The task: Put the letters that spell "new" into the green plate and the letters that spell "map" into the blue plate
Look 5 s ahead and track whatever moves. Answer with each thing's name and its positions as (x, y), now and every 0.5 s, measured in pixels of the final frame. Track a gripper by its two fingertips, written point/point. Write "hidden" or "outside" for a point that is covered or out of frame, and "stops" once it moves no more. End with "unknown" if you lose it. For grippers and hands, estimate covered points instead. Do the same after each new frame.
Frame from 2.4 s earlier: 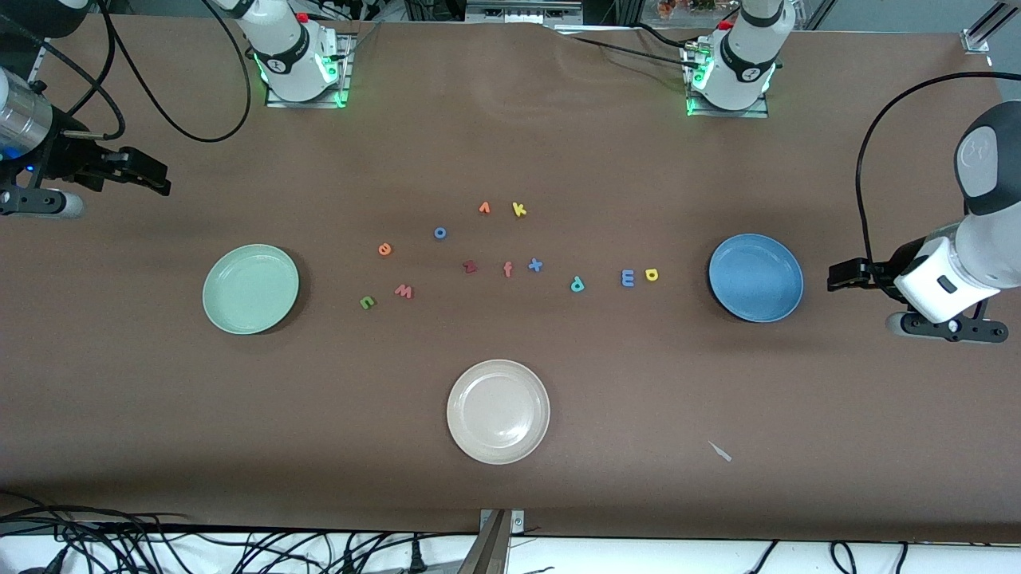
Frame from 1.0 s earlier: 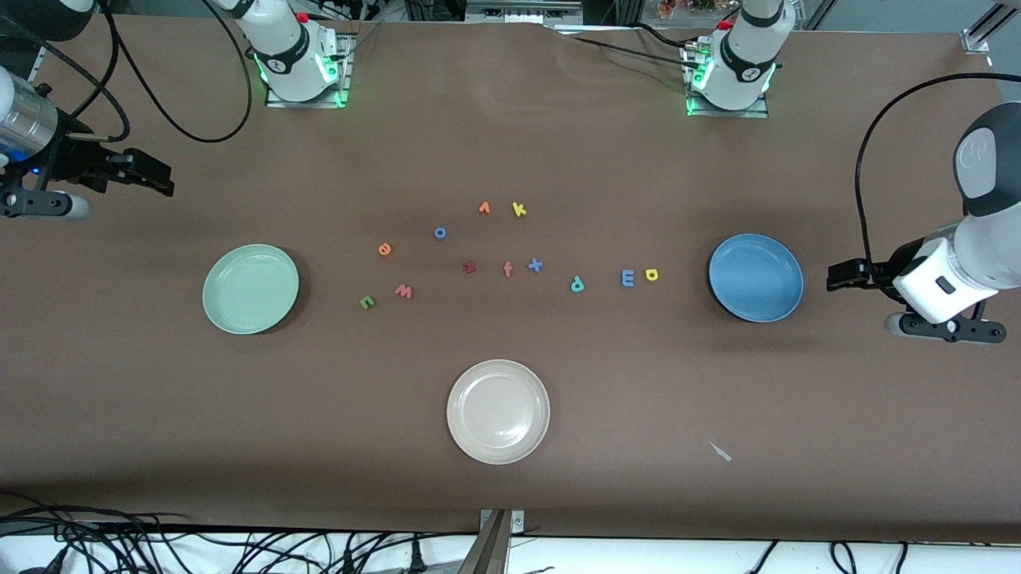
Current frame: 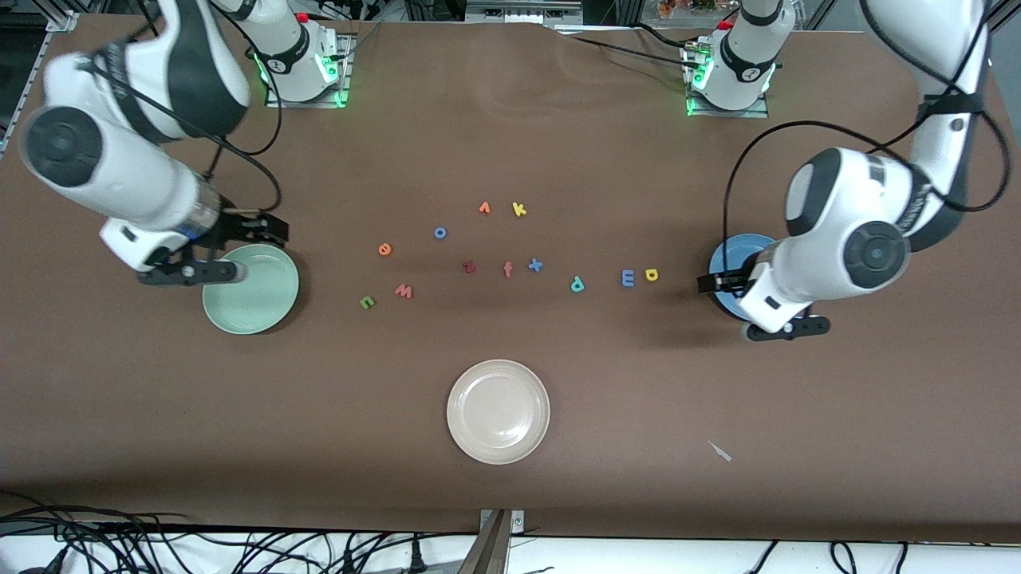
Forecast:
robot's left gripper: (706, 284)/(754, 278) (680, 275)/(723, 266) (656, 279)/(693, 267) (645, 282)/(676, 270) (644, 278)/(671, 267) (642, 278)/(667, 266) (642, 276)/(662, 266) (643, 275)/(660, 267) (645, 274)/(655, 269) (650, 276)/(661, 271) (715, 270)/(727, 266)
robot's right gripper: (226, 245)/(281, 243) (299, 268)/(348, 267) (347, 281)/(392, 270) (360, 295)/(395, 269) (378, 303)/(409, 274) (383, 304)/(406, 272) (389, 302)/(409, 271) (394, 300)/(409, 275) (398, 297)/(408, 281) (395, 296)/(401, 287) (321, 291)/(331, 283)

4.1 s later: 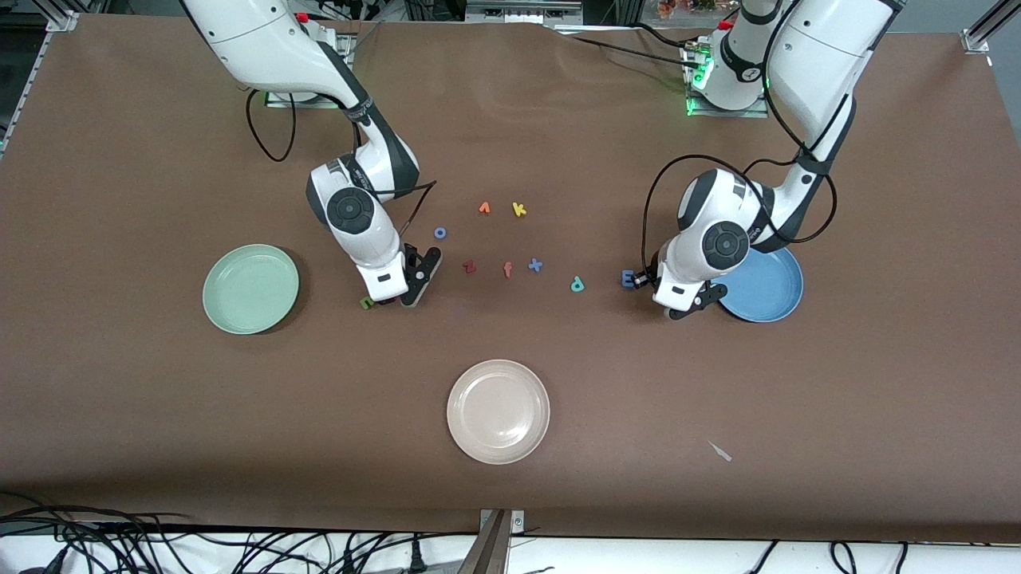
robot's left gripper: (645, 274)/(655, 269) (661, 274)/(672, 269) (730, 270)/(742, 266) (750, 269)/(762, 267) (746, 275)/(771, 269) (764, 288)/(811, 279) (713, 298)/(758, 286) (649, 300)/(690, 284) (617, 292)/(652, 279) (614, 279)/(643, 269) (613, 277)/(636, 269)
robot's right gripper: (400, 295)/(407, 285) (386, 297)/(393, 288) (302, 289)/(312, 281) (251, 285)/(263, 279) (241, 286)/(265, 277) (247, 289)/(289, 275) (296, 298)/(336, 281) (328, 308)/(366, 291) (348, 307)/(382, 292) stops

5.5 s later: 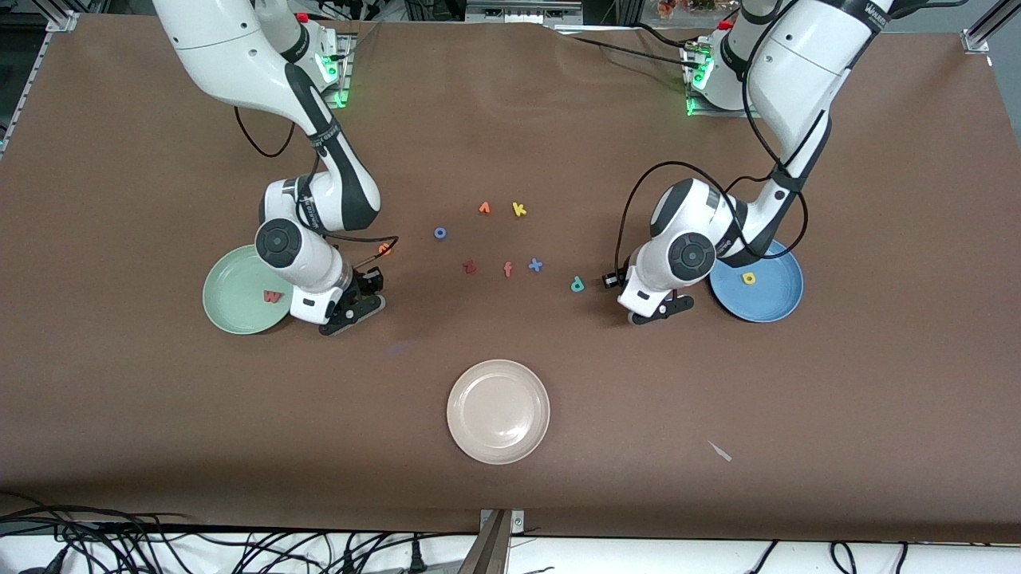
robot's left gripper: (615, 277)/(633, 271) (618, 276)/(630, 272) (619, 276)/(630, 272) (679, 272)/(692, 268) (764, 258)/(777, 257) (771, 271)/(783, 271) (749, 276)/(788, 274) (643, 276)/(684, 263) (572, 284)/(606, 265) (565, 291)/(593, 272) (566, 292)/(589, 277)
robot's right gripper: (357, 306)/(373, 297) (360, 304)/(372, 298) (362, 304)/(372, 298) (324, 300)/(335, 295) (277, 294)/(289, 291) (261, 293)/(289, 287) (287, 279)/(331, 279) (325, 259)/(365, 268) (353, 248)/(390, 262) (362, 241)/(396, 256) (364, 241)/(393, 253)

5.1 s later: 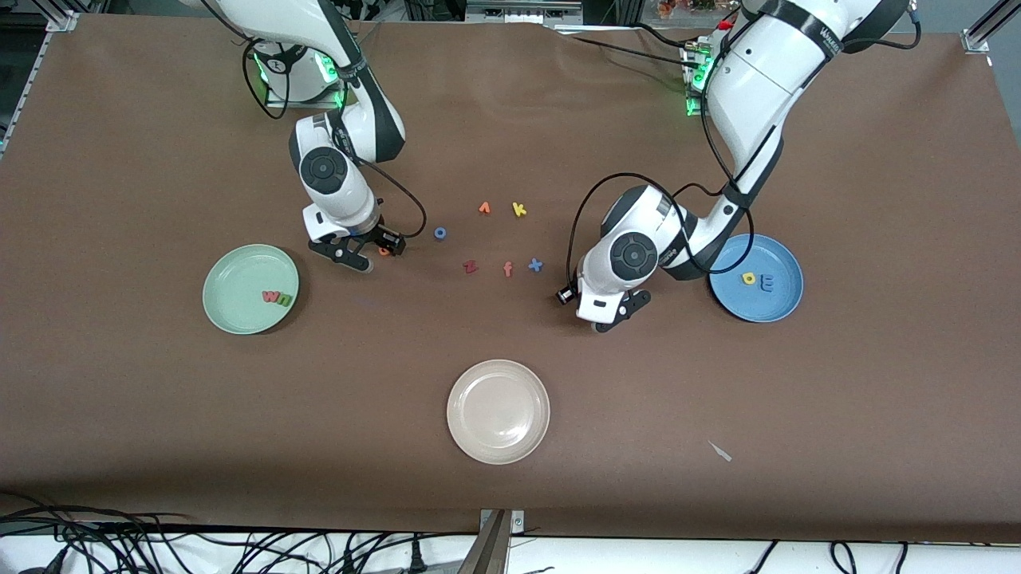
orange letter e: (385, 249) (385, 249) (385, 249) (385, 249) (385, 250) (319, 263) (279, 271) stops
robot's left gripper: (567, 292)/(588, 277) (572, 289)/(582, 282) (581, 298)/(592, 291) (679, 273)/(693, 269) (738, 268)/(751, 266) (729, 269)/(743, 267) (742, 291)/(787, 286) (786, 293)/(840, 288) (815, 297)/(875, 292) (850, 281)/(913, 281) (847, 273)/(909, 272)
robot's right gripper: (366, 241)/(393, 252) (372, 241)/(396, 250) (375, 243)/(393, 251) (380, 246)/(391, 250) (380, 248)/(391, 252) (319, 258)/(331, 260) (274, 264)/(287, 265) (245, 264)/(284, 267) (237, 249)/(285, 250) (211, 230)/(265, 229) (164, 211)/(223, 205)

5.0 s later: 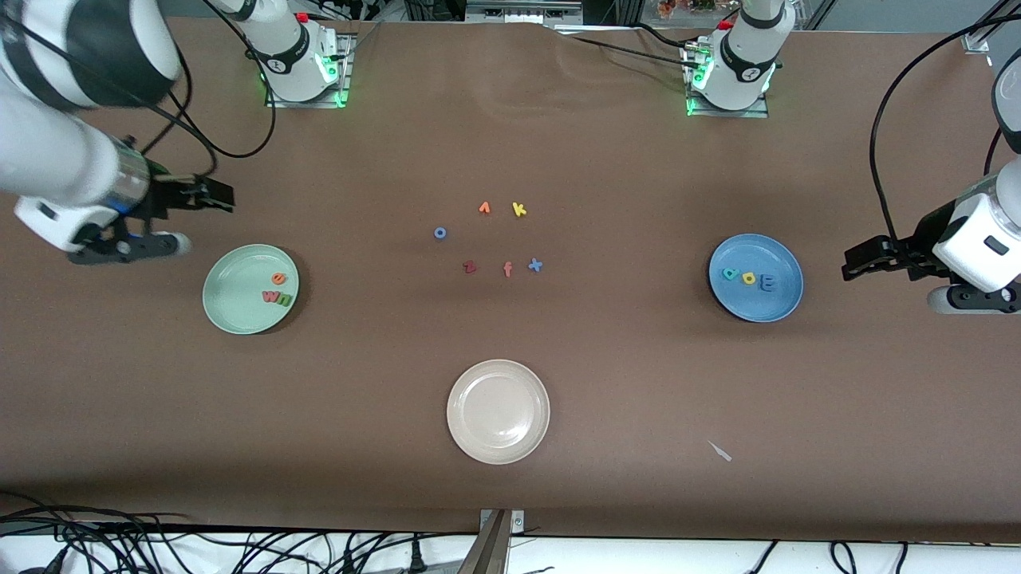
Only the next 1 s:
robot's right gripper: (170, 213)/(228, 208) (106, 189)/(171, 186) (109, 205)/(173, 201)

